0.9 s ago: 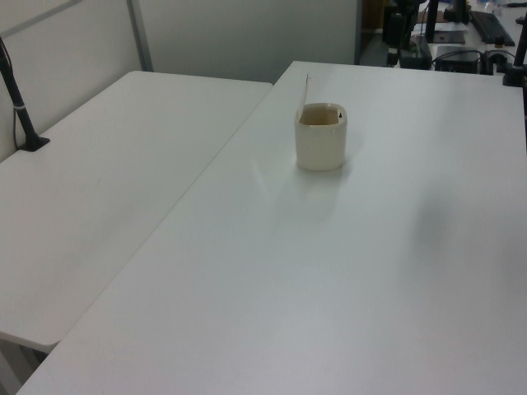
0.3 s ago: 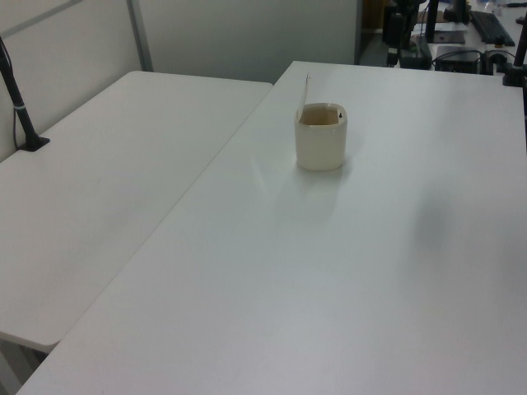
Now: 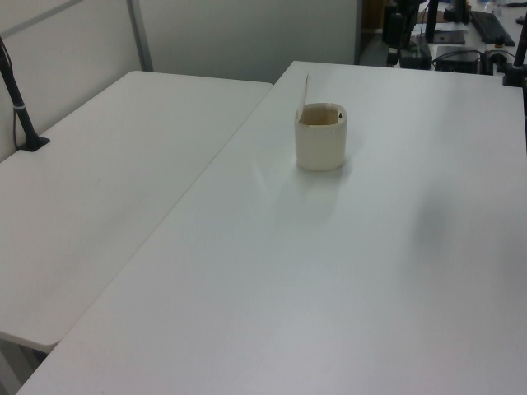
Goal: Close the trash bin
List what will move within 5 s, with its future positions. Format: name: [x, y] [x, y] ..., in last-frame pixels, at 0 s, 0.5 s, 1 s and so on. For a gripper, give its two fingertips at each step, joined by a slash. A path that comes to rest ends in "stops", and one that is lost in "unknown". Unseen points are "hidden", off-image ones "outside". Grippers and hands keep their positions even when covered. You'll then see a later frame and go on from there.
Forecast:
cream trash bin lid: [303, 98] [303, 98] [303, 98] [303, 98] [303, 98] [303, 98] [305, 98] [308, 100] [314, 105] [318, 110] [319, 114]
gripper: [402, 50]/[392, 64] [397, 52]/[385, 65] [352, 53]/[340, 55] [310, 50]/[310, 50] [296, 68]/[295, 68] [295, 69]/[295, 69] [299, 79]/[299, 79] [313, 80]/[313, 80] [323, 90]/[323, 90] [330, 99]/[330, 99] [337, 109]/[337, 109]

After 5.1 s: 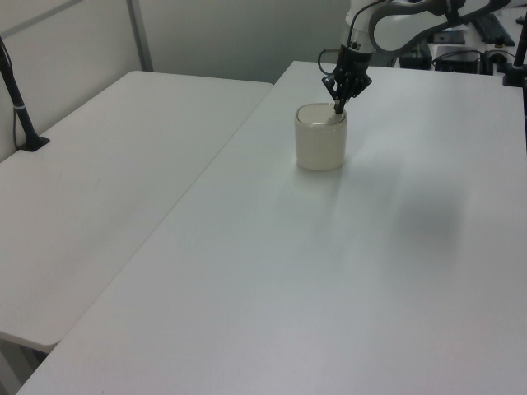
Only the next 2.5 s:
gripper: [338, 111]/[338, 111] [338, 113]/[338, 113] [347, 89]/[347, 89] [396, 51]/[376, 54] [413, 42]/[385, 50] [401, 44]/[387, 57]

